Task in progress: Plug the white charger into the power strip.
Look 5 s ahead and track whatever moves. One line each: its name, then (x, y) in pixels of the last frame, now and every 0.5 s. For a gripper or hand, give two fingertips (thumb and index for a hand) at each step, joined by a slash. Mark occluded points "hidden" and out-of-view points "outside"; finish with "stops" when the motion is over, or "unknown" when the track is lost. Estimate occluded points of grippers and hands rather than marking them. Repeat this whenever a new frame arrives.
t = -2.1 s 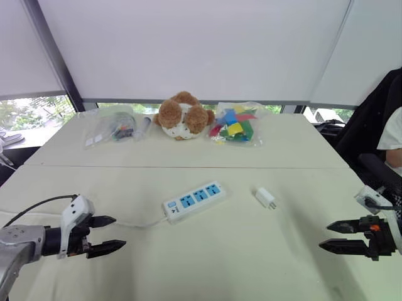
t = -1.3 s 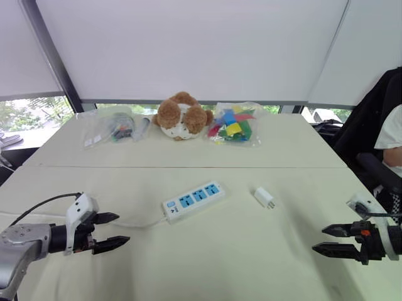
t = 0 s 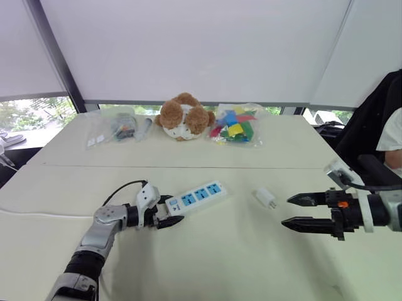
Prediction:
white power strip with blue sockets: (196, 200) (202, 204) (207, 211) (211, 211) (214, 212) (216, 214) (217, 216) (215, 224) (212, 222) stops
white charger: (266, 198) (269, 198) (272, 198) (273, 199) (272, 199) (272, 199) (270, 190) (250, 166) (240, 185) (233, 202) (230, 204)
left gripper: (174, 196)/(185, 217) (178, 198)/(186, 220) (184, 201)/(187, 226) (186, 203)/(193, 227) (188, 206)/(197, 231) (190, 209)/(199, 234) (191, 210)/(199, 235) (190, 211)/(192, 237) (189, 207)/(189, 232) stops
right gripper: (286, 201)/(281, 223) (280, 193)/(275, 207) (270, 183)/(269, 186) (271, 194)/(269, 197) (268, 196)/(264, 200) (267, 197)/(262, 201) (264, 187)/(259, 192) (247, 158)/(242, 165) (241, 175)/(232, 183) (233, 194)/(225, 202) (230, 196)/(222, 205)

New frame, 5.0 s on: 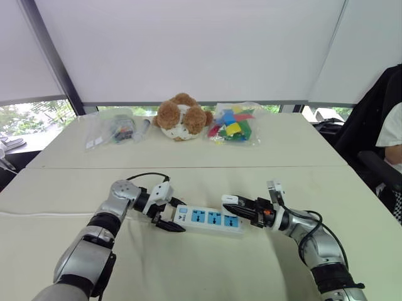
white power strip with blue sockets: (209, 220) (209, 222) (209, 223) (207, 226) (205, 227) (205, 227) (202, 228) (203, 228) (210, 227) (211, 224) (213, 222)
white charger: (230, 204) (230, 208) (230, 211) (229, 215) (227, 216) (226, 216) (222, 216) (225, 217) (234, 219) (235, 216) (237, 214)
left gripper: (187, 205)/(186, 230) (187, 207)/(186, 232) (187, 209)/(186, 233) (185, 211)/(185, 236) (183, 213)/(183, 238) (183, 213)/(182, 238) (179, 212)/(179, 238) (181, 213)/(181, 238) (187, 212)/(187, 237) (189, 208)/(188, 234) (191, 207)/(191, 232)
right gripper: (230, 196)/(222, 205) (229, 199)/(223, 209) (228, 203)/(223, 214) (227, 206)/(222, 218) (225, 208)/(220, 219) (224, 208)/(219, 219) (220, 208)/(215, 219) (222, 209)/(218, 222) (228, 211)/(224, 229) (228, 205)/(225, 229) (229, 201)/(227, 216)
human hand on the right: outside outside outside outside outside (394, 231)/(401, 235) (391, 222)/(398, 223) outside outside outside outside

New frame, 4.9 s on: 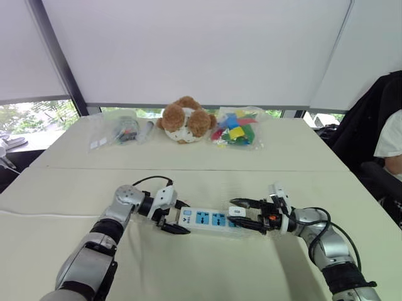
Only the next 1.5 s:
white charger: (237, 215) (239, 210) (237, 211) (235, 206)
right gripper: (229, 201)/(227, 218) (229, 202)/(229, 212) (231, 204)/(229, 218) (250, 192)/(249, 215)

